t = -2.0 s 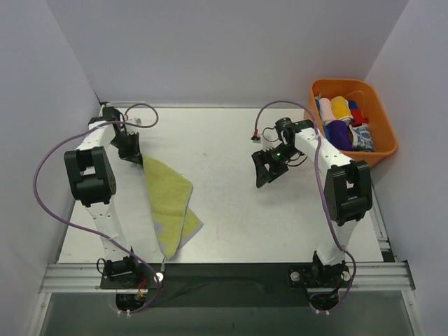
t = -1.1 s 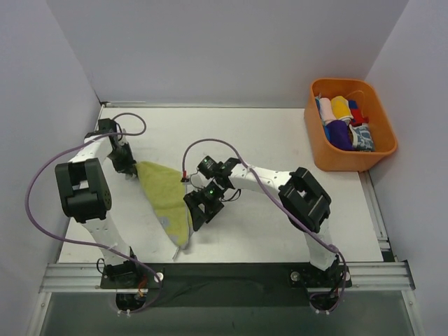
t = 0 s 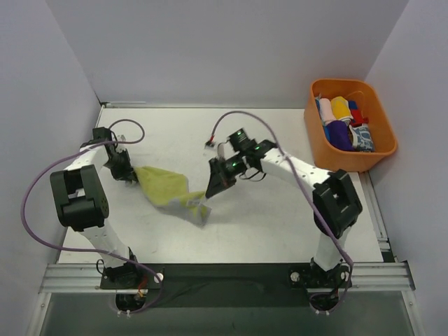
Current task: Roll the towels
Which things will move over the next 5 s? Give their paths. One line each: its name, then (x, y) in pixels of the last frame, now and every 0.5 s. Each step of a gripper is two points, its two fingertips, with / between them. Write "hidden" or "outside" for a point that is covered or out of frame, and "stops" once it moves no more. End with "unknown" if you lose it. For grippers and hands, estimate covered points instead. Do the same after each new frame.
yellow and grey towel: (171, 192) (187, 163) (197, 174) (208, 185) (216, 194) (216, 194) (216, 194) (213, 177) (212, 138) (221, 143) (218, 181)
robot's left gripper: (135, 179)/(135, 179) (143, 172)/(143, 172) (144, 137)/(144, 137) (152, 180)/(155, 189) (161, 162)/(167, 169) (188, 164)/(192, 170) (188, 167)/(191, 172) (192, 169)/(192, 169) (162, 97)/(162, 97) (163, 161)/(163, 161) (148, 178)/(150, 190)
robot's right gripper: (206, 196)/(207, 196) (245, 146)/(246, 146) (259, 119)/(260, 119) (276, 147)/(277, 146) (272, 180)/(273, 179) (277, 181)/(279, 180) (279, 182)/(280, 181) (279, 182)/(280, 182) (284, 132)/(286, 131) (279, 172)/(281, 171) (282, 193)/(292, 182)

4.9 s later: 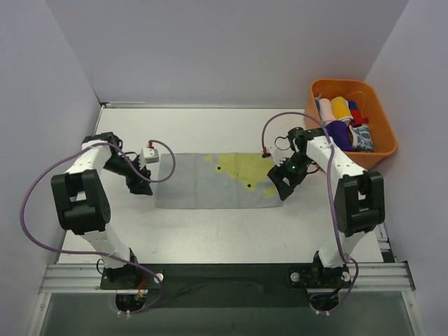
yellow and grey towel: (218, 181) (218, 181) (218, 182) (217, 191) (211, 194) (208, 194) (208, 194) (208, 194) (209, 191) (212, 188) (214, 188)
robot's left gripper: (151, 182)/(153, 193) (168, 178)/(169, 181) (163, 205)/(163, 205) (155, 214)/(155, 214) (154, 177)/(158, 182) (156, 152)/(161, 155) (153, 154)/(159, 157) (154, 156)/(160, 160) (158, 158)/(158, 158) (157, 149)/(159, 150) (156, 158)/(160, 160)
robot's right gripper: (282, 198)/(291, 188) (277, 182)/(280, 180) (277, 205)/(279, 203) (278, 220)/(280, 218) (268, 176)/(278, 170) (271, 171)/(278, 168) (265, 173)/(271, 171) (267, 173)/(269, 172) (266, 168)/(268, 167) (268, 163)/(270, 162) (268, 163)/(270, 162)

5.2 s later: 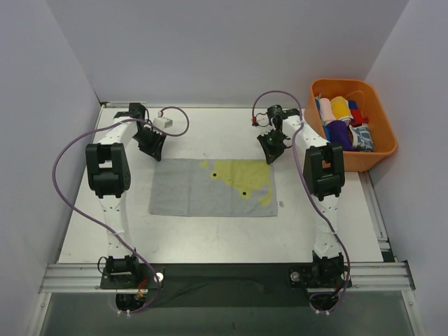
yellow and grey towel: (214, 188) (214, 188) (212, 176) (218, 192) (216, 191) (215, 183) (213, 182) (213, 177) stops
robot's left gripper: (157, 158)/(161, 160) (160, 161)/(160, 161) (154, 147)/(155, 147) (155, 179)/(155, 179) (155, 186)/(155, 187) (154, 169)/(154, 169) (152, 171)/(152, 171) (154, 169)/(154, 169) (154, 165)/(154, 165) (157, 170)/(158, 171) (157, 174)/(158, 174)
robot's right gripper: (268, 163)/(270, 162) (268, 163)/(270, 162) (269, 151)/(271, 150) (278, 173)/(279, 172) (273, 180)/(275, 179) (274, 159)/(275, 158) (269, 185)/(270, 183) (272, 166)/(273, 165) (273, 171)/(274, 170) (272, 181)/(274, 180) (272, 180)/(274, 179)

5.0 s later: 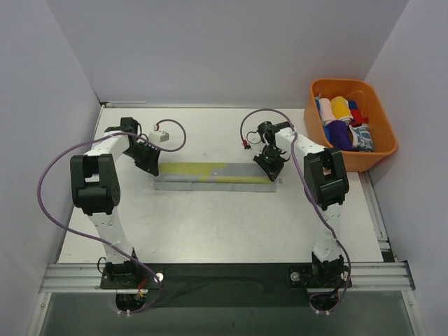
yellow and grey towel: (215, 177) (216, 180) (217, 182) (218, 182) (218, 181) (220, 176) (221, 175) (221, 175) (222, 175) (229, 173) (220, 174)
robot's left gripper: (157, 174)/(158, 174) (157, 178)/(157, 179) (156, 181)/(158, 184) (154, 185)/(155, 188) (160, 172)/(163, 174) (153, 175)/(158, 176) (156, 173)/(162, 174) (157, 173)/(163, 174) (156, 170)/(162, 172) (159, 173)/(165, 175) (167, 180)/(172, 180)
robot's right gripper: (272, 180)/(274, 179) (273, 180)/(275, 178) (276, 188)/(280, 184) (279, 190)/(283, 184) (271, 189)/(276, 187) (269, 174)/(276, 171) (278, 164)/(287, 163) (276, 170)/(284, 170) (275, 171)/(277, 171) (283, 164)/(285, 164) (254, 168)/(256, 167)

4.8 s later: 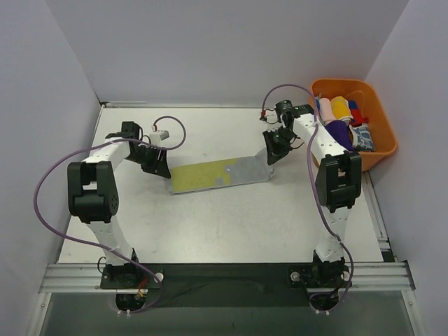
yellow and grey towel: (223, 174) (216, 175) (211, 176) (211, 176) (212, 177) (212, 178) (206, 173) (207, 171) (206, 175) stops
robot's left gripper: (165, 175)/(171, 177) (168, 183)/(172, 183) (169, 183)/(173, 183) (170, 184)/(174, 184) (169, 185)/(173, 185) (180, 192)/(182, 193) (179, 155)/(183, 157) (180, 172)/(185, 173) (185, 160)/(189, 161) (179, 156)/(184, 158) (192, 156)/(195, 156)
robot's right gripper: (269, 164)/(270, 164) (238, 167)/(240, 166) (220, 172)/(221, 172) (217, 176)/(219, 175) (218, 164)/(224, 163) (238, 167)/(240, 167) (227, 202)/(232, 202) (238, 175)/(244, 176) (224, 201)/(227, 202) (233, 169)/(239, 171) (216, 165)/(222, 167)

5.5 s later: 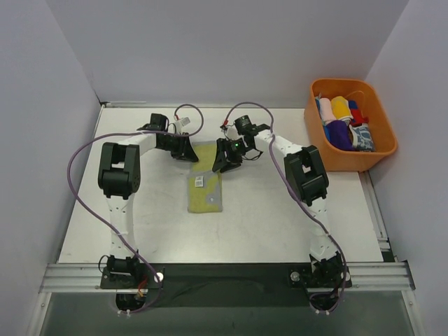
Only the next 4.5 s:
yellow and grey towel: (205, 177) (205, 177) (204, 177) (207, 176) (210, 176) (211, 176) (211, 176) (212, 176) (213, 181) (213, 185)
robot's left gripper: (196, 160)/(198, 160) (196, 160)/(198, 159) (196, 160)/(198, 160) (196, 160)/(198, 160) (193, 157)/(198, 157) (193, 184)/(195, 190) (206, 207)/(205, 213) (205, 206)/(204, 213) (204, 205)/(203, 212) (205, 214)/(205, 214)
robot's right gripper: (214, 170)/(221, 171) (210, 174)/(217, 175) (212, 175)/(214, 175) (217, 175)/(218, 176) (213, 171)/(223, 175) (219, 170)/(224, 171) (214, 196)/(218, 197) (214, 195)/(218, 197) (214, 195)/(218, 197) (215, 190)/(218, 191)

